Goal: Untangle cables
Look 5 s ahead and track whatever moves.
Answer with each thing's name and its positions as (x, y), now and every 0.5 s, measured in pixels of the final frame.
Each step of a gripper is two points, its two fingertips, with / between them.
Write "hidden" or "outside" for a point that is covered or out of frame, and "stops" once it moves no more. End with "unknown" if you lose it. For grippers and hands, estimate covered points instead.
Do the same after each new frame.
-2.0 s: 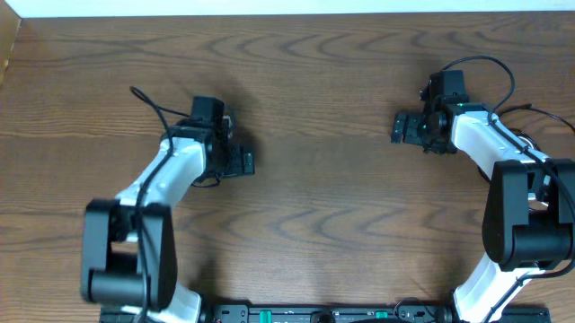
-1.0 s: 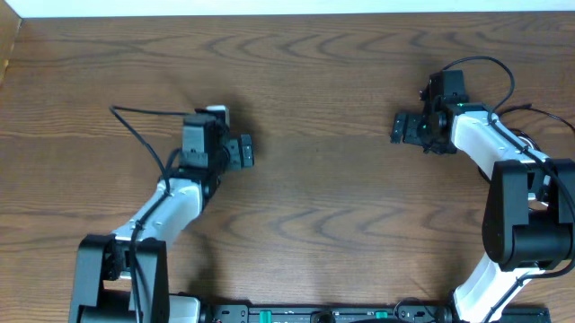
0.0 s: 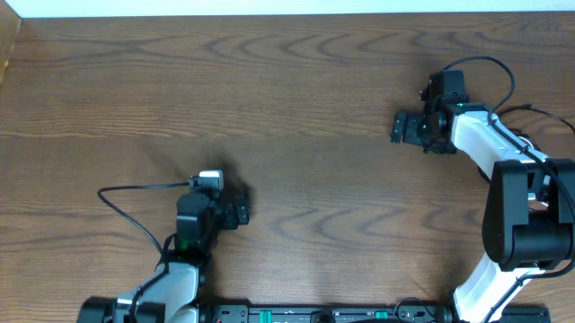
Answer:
robot's left gripper: (206, 191)/(244, 192) (202, 206)/(241, 206) (191, 199)/(233, 199) (179, 184)/(225, 184) stops
robot's right gripper: (393, 132)/(431, 141) (393, 132)/(431, 141) (393, 132)/(431, 141) (393, 132)/(431, 141) (393, 132)/(431, 141) (393, 132)/(431, 141) (392, 133)/(429, 141) (390, 133)/(427, 141) (394, 120)/(433, 128) (428, 77)/(478, 83) (455, 81)/(512, 85)

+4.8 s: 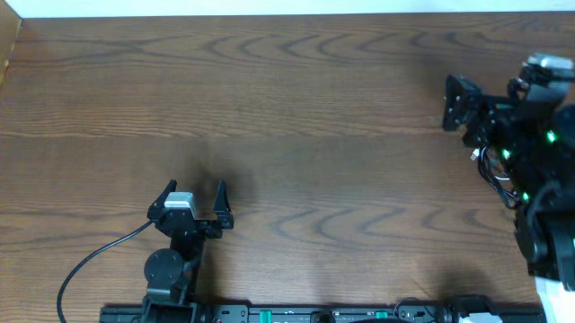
robot's right gripper: (449, 79)/(505, 83) (449, 95)/(505, 99) (443, 174)/(494, 179) (439, 192)/(487, 195) (441, 180)/(489, 181) (447, 169)/(496, 165) (446, 169)/(495, 165) (429, 178)/(473, 180) (428, 179)/(471, 180) (420, 181)/(463, 179) (426, 179)/(470, 179)

